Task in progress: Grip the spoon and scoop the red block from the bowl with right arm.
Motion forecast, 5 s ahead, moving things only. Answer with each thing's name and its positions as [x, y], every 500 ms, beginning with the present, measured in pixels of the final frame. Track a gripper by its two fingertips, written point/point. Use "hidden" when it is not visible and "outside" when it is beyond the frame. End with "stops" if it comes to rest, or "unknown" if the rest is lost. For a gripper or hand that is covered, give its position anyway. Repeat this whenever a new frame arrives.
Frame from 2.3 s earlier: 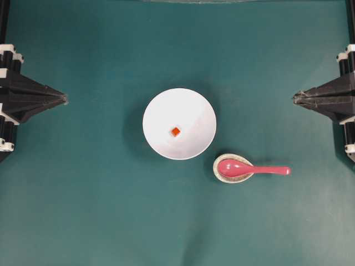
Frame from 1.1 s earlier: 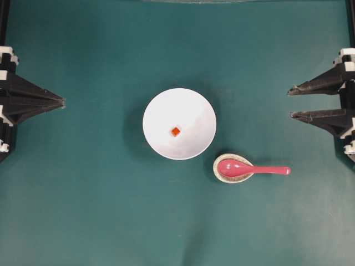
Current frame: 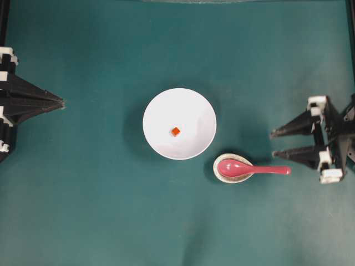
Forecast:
robot's right gripper: [274, 159]/[270, 127] [257, 179]/[256, 149] [255, 180]/[256, 151] [255, 181]/[256, 152] [254, 182]/[255, 154] [254, 178]/[254, 157] [256, 176]/[257, 156] [257, 180]/[258, 154] [258, 180]/[258, 153] [258, 179]/[258, 152] [257, 174]/[258, 153]

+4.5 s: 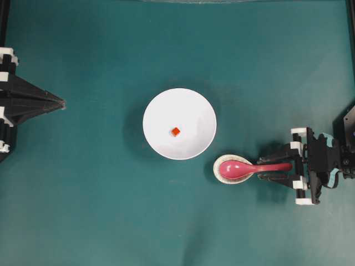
pink soup spoon: [253, 168] [253, 168] [253, 168] [243, 154] [219, 129] [196, 121] [192, 120] [199, 128] [198, 134] [194, 131] [195, 128]
small red block: [176, 132] [176, 132] [176, 132] [176, 132] [176, 132] hidden [176, 132] [176, 132] [176, 131] [174, 126] [174, 122]
robot's right gripper: [258, 179]/[258, 151] [257, 174]/[257, 153] [258, 174]/[258, 154] [251, 165]/[250, 143] [227, 131]/[229, 112] [203, 127]/[207, 110] [194, 128]/[201, 112] [202, 139]/[208, 122] [197, 141]/[204, 123] [190, 138]/[197, 121] [196, 134]/[203, 118]

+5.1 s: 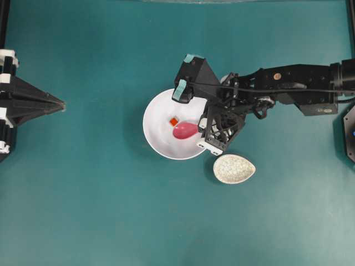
pink soup spoon: [196, 128] [192, 119] [184, 116] [179, 114] [184, 114] [194, 113] [210, 111] [204, 105] [204, 103] stops
small red block: [174, 121] [167, 118] [158, 114] [156, 113] [160, 112] [172, 112] [190, 110] [183, 104] [183, 101] stops
robot's right gripper: [197, 134]/[204, 118] [190, 126]/[198, 110] [183, 122]/[191, 107] [177, 120]/[185, 104] [184, 121]/[191, 105] [202, 122]/[207, 104] [221, 121]/[224, 102] [216, 116]/[219, 96] stops

